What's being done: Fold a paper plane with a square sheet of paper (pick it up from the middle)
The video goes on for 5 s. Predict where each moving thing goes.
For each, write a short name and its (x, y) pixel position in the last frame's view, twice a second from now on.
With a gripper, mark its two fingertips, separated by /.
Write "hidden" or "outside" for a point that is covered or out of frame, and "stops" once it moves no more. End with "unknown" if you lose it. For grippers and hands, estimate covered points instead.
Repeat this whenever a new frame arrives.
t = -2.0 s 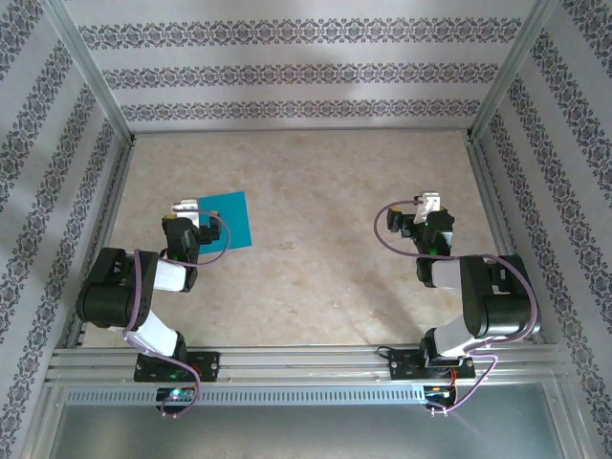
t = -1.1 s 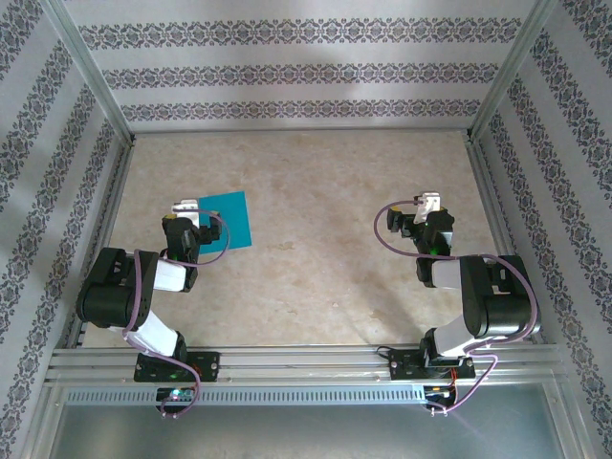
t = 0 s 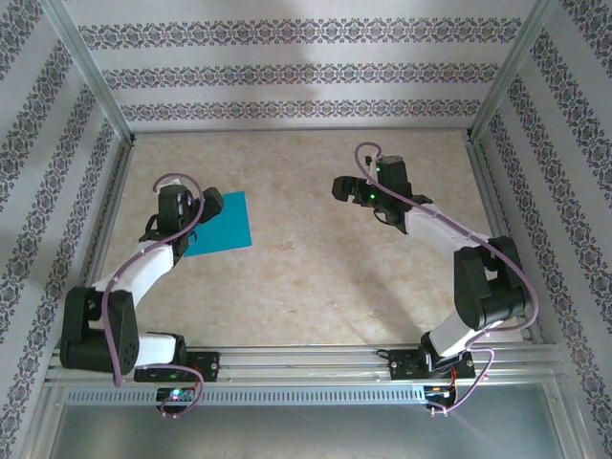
teal square paper sheet: (215, 224) (215, 224) (244, 236) (274, 264) (280, 270) (280, 270) (280, 269) (280, 269) (296, 236) (298, 240) (296, 243)
robot's left gripper: (186, 210)/(213, 195) (211, 222)/(235, 204) (238, 237)/(262, 219) (274, 264)/(300, 245) (264, 247)/(297, 245) (268, 262)/(297, 264) (269, 268)/(294, 269) (272, 268)/(289, 269) (292, 232)/(299, 229) (288, 241)/(296, 238) (284, 243)/(291, 242)
robot's right gripper: (338, 185)/(366, 190) (331, 191)/(357, 199) (331, 193)/(356, 201) (346, 191)/(371, 201) (355, 198)/(381, 208) (355, 199)/(381, 210) (355, 199)/(381, 210) (355, 199)/(381, 210) (355, 196)/(379, 208) (333, 213)/(350, 222) (307, 237)/(313, 239)

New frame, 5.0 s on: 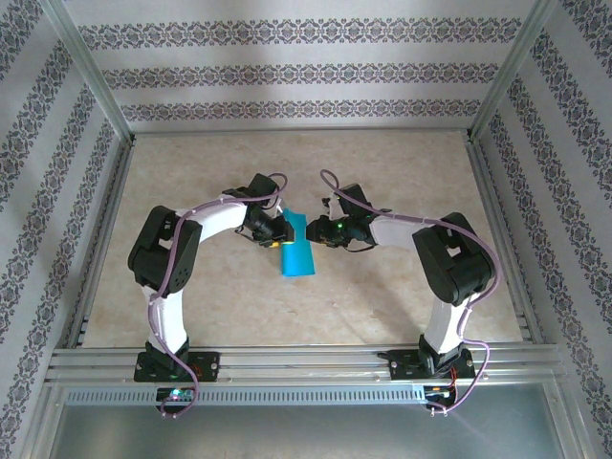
teal square paper sheet: (296, 243) (295, 246) (294, 244) (291, 245) (287, 246) (285, 246) (284, 247) (283, 247) (285, 249) stops
robot's left gripper: (284, 244)/(291, 242) (282, 246)/(290, 245) (266, 247)/(286, 242) (270, 250)/(291, 246) (265, 249)/(276, 246) (265, 249)/(275, 248) (266, 249)/(275, 249) (267, 249)/(274, 249) (271, 250)/(278, 250) stops
robot's right gripper: (306, 237)/(312, 239) (305, 243)/(308, 244) (306, 244)/(309, 245) (302, 243)/(308, 245) (314, 218)/(322, 222) (316, 225)/(324, 229) (313, 228)/(321, 232) (312, 231)/(320, 234) (309, 233)/(316, 237) (303, 234)/(309, 236) (295, 247)/(299, 248)

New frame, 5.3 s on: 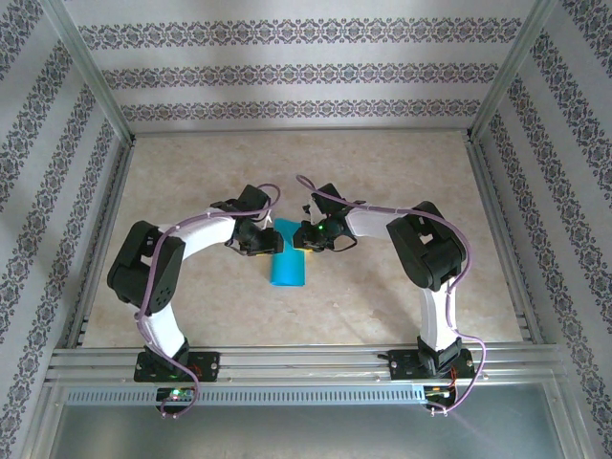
robot's left gripper: (268, 252)/(280, 251) (271, 259)/(288, 256) (272, 263)/(281, 262) (271, 263)/(282, 261) (272, 263)/(282, 261) (272, 263)/(283, 262) (272, 264)/(283, 262) (272, 264)/(283, 262) (272, 263)/(283, 261) (279, 242)/(287, 240) (284, 253)/(289, 251)
robot's right gripper: (295, 247)/(300, 249) (295, 246)/(300, 248) (300, 225)/(309, 229) (310, 230)/(319, 234) (308, 232)/(316, 235) (302, 238)/(309, 241) (298, 244)/(302, 246) (296, 247)/(300, 248) (299, 251)/(302, 252) stops

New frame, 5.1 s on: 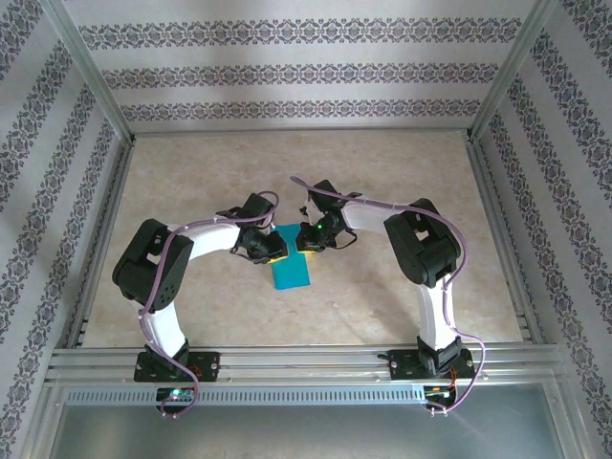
robot's left gripper: (280, 258)/(285, 256) (261, 256)/(266, 254) (282, 246)/(286, 243) (271, 246)/(275, 243) (276, 231)/(280, 229) (274, 232)/(277, 230) (263, 224)/(267, 221) (275, 226)/(279, 224) (261, 221)/(266, 218) (284, 262)/(288, 260) (280, 271)/(283, 270)

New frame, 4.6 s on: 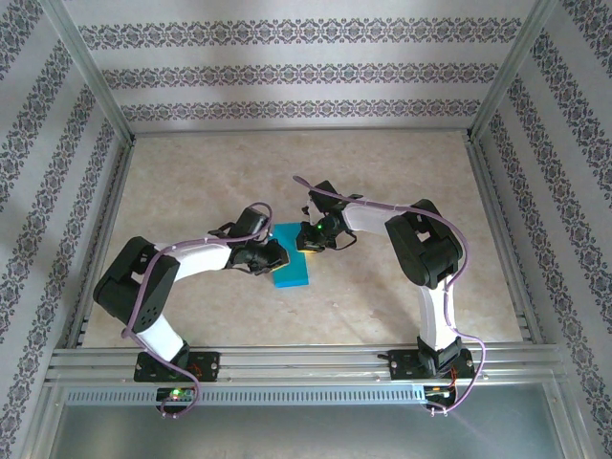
robot's left gripper: (284, 264)/(287, 263) (278, 274)/(281, 272) (281, 256)/(284, 255) (281, 262)/(284, 261) (269, 272)/(272, 272) (283, 271)/(286, 270) (281, 275)/(284, 275) (279, 286)/(282, 285) (277, 281)/(280, 280) (278, 249)/(281, 248) (276, 245)/(278, 244)

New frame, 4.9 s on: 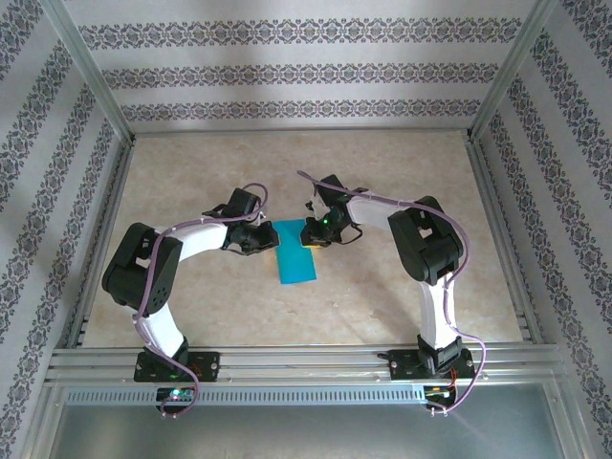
teal square paper sheet: (295, 251) (296, 250) (295, 250) (295, 250) (295, 250) (298, 250) (306, 250) stops
robot's left gripper: (275, 245)/(277, 244) (278, 243)/(280, 242) (283, 251)/(285, 249) (282, 252)/(284, 251) (282, 253)/(284, 251) (282, 252)/(284, 251) (289, 244)/(294, 241) (300, 243)/(303, 241) (299, 247)/(302, 245) (299, 247)/(302, 245) (296, 243)/(298, 242)
robot's right gripper: (304, 245)/(307, 246) (307, 234)/(315, 235) (317, 244)/(327, 248) (315, 258)/(324, 263) (309, 265)/(318, 270) (308, 266)/(313, 270) (322, 272)/(322, 273) (326, 271)/(327, 272) (317, 261)/(317, 261) (307, 256)/(307, 256) (306, 256)/(306, 256)

